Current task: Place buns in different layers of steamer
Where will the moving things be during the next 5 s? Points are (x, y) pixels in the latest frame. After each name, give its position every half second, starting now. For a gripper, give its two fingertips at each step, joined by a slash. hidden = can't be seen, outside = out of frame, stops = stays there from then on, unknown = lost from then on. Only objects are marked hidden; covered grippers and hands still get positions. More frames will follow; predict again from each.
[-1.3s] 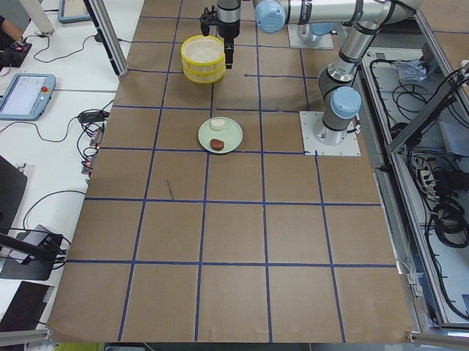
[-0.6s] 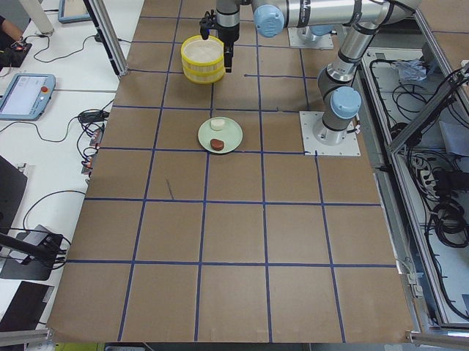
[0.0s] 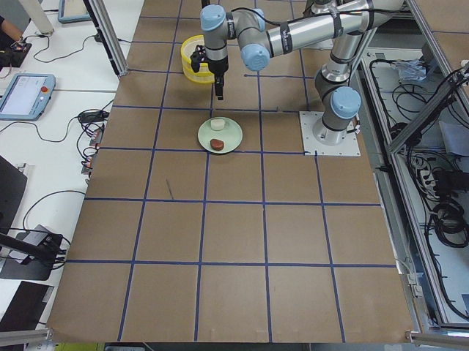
white bun: (218, 124) (218, 124) (215, 122) (210, 118) (206, 105) (203, 72) (202, 62) (201, 63) (200, 64) hidden hidden
yellow steamer layer: (203, 53) (203, 53) (204, 47) (206, 36) (208, 26) (210, 18) (209, 16) (207, 17) (204, 19) (201, 34) (200, 43)
robot's left gripper: (221, 101)/(222, 86) (215, 121)/(216, 106) (223, 127)/(223, 115) (221, 123)/(221, 121) (211, 108)/(211, 107) (209, 71)/(209, 71) (204, 59)/(204, 58) (204, 62)/(204, 57) (202, 70)/(202, 55) (205, 111)/(207, 96) (216, 142)/(218, 128)
robot's right gripper: (207, 18)/(209, 8) (205, 42)/(206, 32) (206, 44)/(207, 40) (208, 34)/(208, 33) (207, 12)/(207, 11) (208, 5)/(208, 5) (208, 6)/(208, 5) (208, 4)/(207, 3) (205, 6)/(205, 5) (203, 22)/(204, 21) (207, 36)/(207, 35)

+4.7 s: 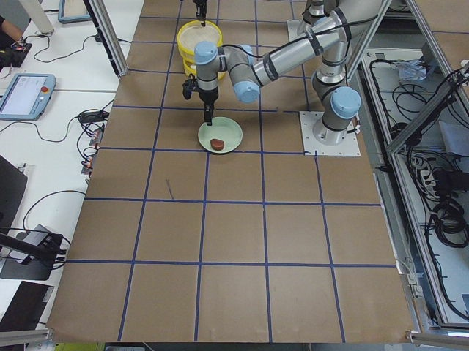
brown bun: (217, 144) (216, 144) (216, 144) (214, 138) (209, 107) (203, 76) (198, 59) (195, 51) (193, 46) stops
yellow steamer layer: (199, 39) (201, 44) (202, 49) (203, 53) stops
robot's left gripper: (210, 125)/(212, 111) (216, 146)/(217, 131) (217, 147)/(218, 135) (215, 143)/(215, 141) (205, 130)/(205, 130) (203, 83)/(203, 83) (201, 48)/(201, 48) (199, 45)/(198, 44) (202, 49)/(200, 39) (203, 56)/(205, 42) (205, 71)/(209, 57)
robot's right gripper: (204, 28)/(205, 27) (207, 37)/(208, 36) (207, 39)/(208, 38) (208, 41)/(209, 39) (209, 40)/(210, 39) (209, 41)/(210, 38) (204, 22)/(206, 13) outside outside stops

